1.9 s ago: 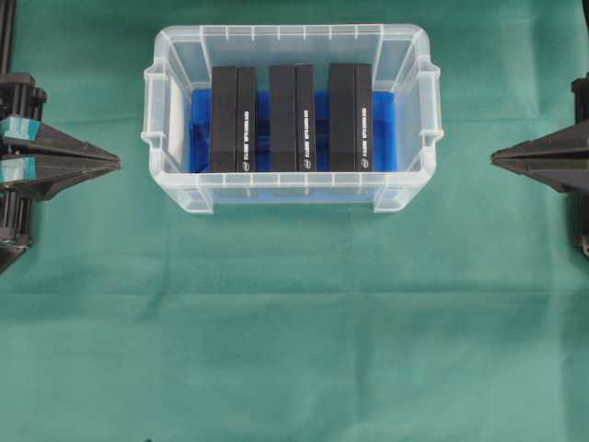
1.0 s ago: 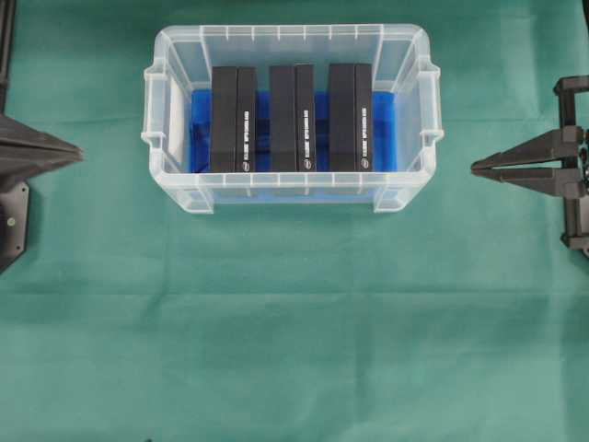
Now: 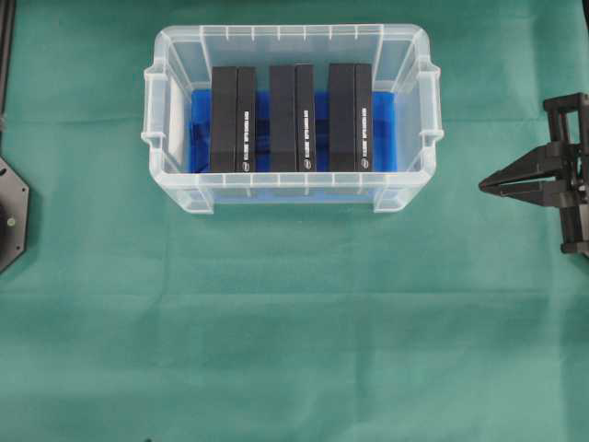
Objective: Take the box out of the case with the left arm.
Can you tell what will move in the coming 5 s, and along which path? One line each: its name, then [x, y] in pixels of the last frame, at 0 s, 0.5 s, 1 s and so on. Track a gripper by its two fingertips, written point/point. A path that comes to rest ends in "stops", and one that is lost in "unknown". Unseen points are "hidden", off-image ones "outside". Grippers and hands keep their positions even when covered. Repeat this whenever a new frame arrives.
left gripper: outside outside outside outside outside outside outside outside outside [0, 110]/[22, 113] [14, 108]/[49, 110]
right gripper: [479, 184]/[479, 188] [491, 187]/[491, 192] [512, 194]/[512, 198] [542, 195]/[542, 200] [560, 198]/[560, 203] outside outside outside outside outside outside

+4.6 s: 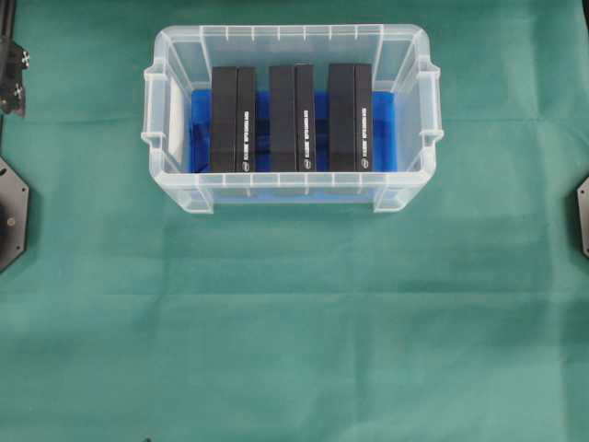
left gripper: [0, 110]/[22, 113] [17, 107]/[56, 109] [34, 103]/[90, 105] [89, 101]/[156, 103] [201, 99]/[270, 103] [247, 101]/[315, 103] [260, 101]/[327, 104] [262, 99]/[329, 102] [264, 97]/[330, 100] [265, 109]/[328, 113] [263, 119]/[323, 122]

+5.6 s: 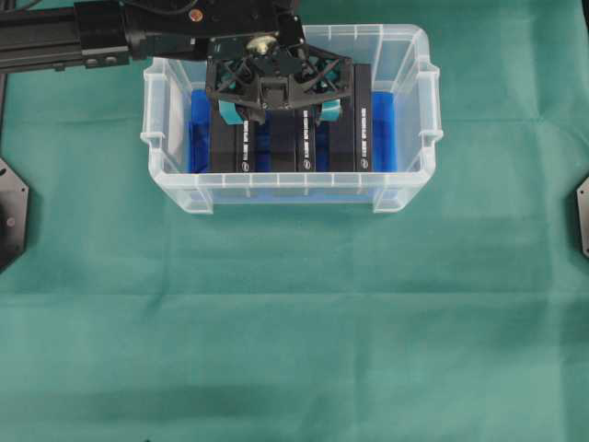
black camera box: [293, 120] [294, 120] [295, 120] [293, 118] [288, 111] [292, 97] [290, 85] [288, 83] [287, 83] [287, 95] [285, 157]
left gripper: [260, 121]/[318, 123] [264, 126]/[321, 126] [268, 130]/[322, 129] [270, 128]/[316, 126] [263, 115]/[313, 114] [264, 92]/[320, 91] [259, 73]/[321, 73] [256, 71]/[318, 71] [255, 71]/[318, 71] [254, 84]/[318, 84] [251, 149]/[318, 149]

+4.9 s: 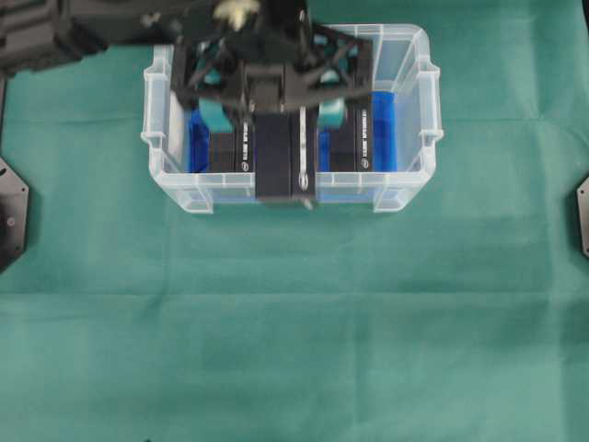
black camera box: [285, 134] [282, 250] [269, 294] [254, 296] [262, 303] [270, 302] [275, 297] stops
left gripper: [252, 126]/[318, 126] [248, 245]/[316, 245] [236, 298]/[301, 298] [227, 306]/[282, 306] [237, 310]/[287, 310] [243, 306]/[292, 308] [238, 305]/[299, 309] [237, 306]/[301, 310] [237, 306]/[303, 311] [187, 307]/[254, 312] [124, 307]/[192, 312]

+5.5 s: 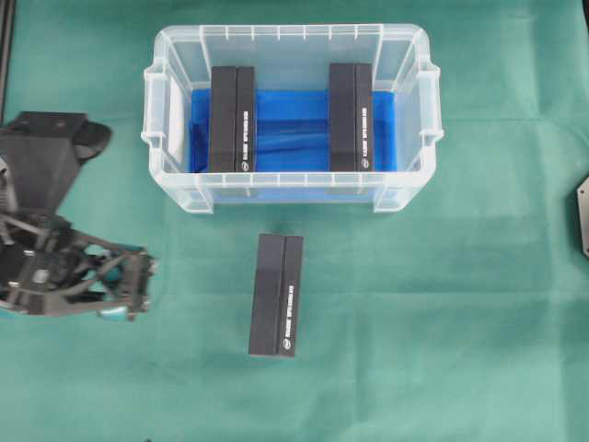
left gripper: [60, 308]/[128, 313] [33, 282]/[101, 287] [5, 190]/[73, 193] [19, 146]/[85, 148] [35, 101]/[99, 104] [134, 96]/[198, 101] [198, 96]/[263, 103] [189, 102]/[254, 109] [196, 102]/[260, 109] [196, 104]/[260, 112] [196, 106]/[260, 114]

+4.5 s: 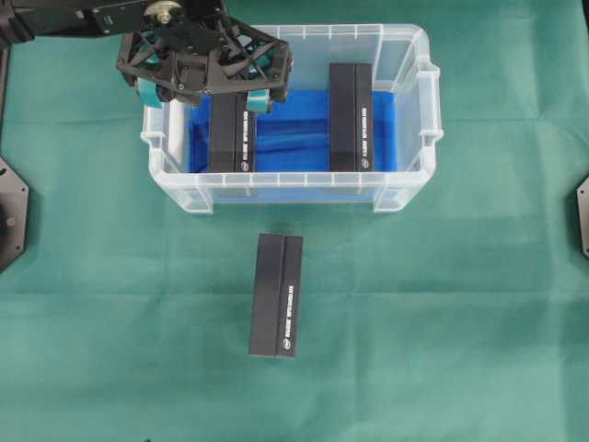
black camera box: [233, 121] [233, 121] [233, 121] [233, 121] [233, 121] [233, 121] [231, 121] [230, 121] [224, 119] [210, 107] [195, 105]
left gripper: [196, 104]/[260, 111] [196, 106]/[260, 113] [198, 114]/[260, 121] [199, 123]/[260, 130] [201, 130]/[259, 136] [202, 131]/[259, 136] [204, 131]/[255, 136] [204, 131]/[253, 136] [197, 126]/[248, 132] [174, 90]/[229, 95] [156, 85]/[217, 90]

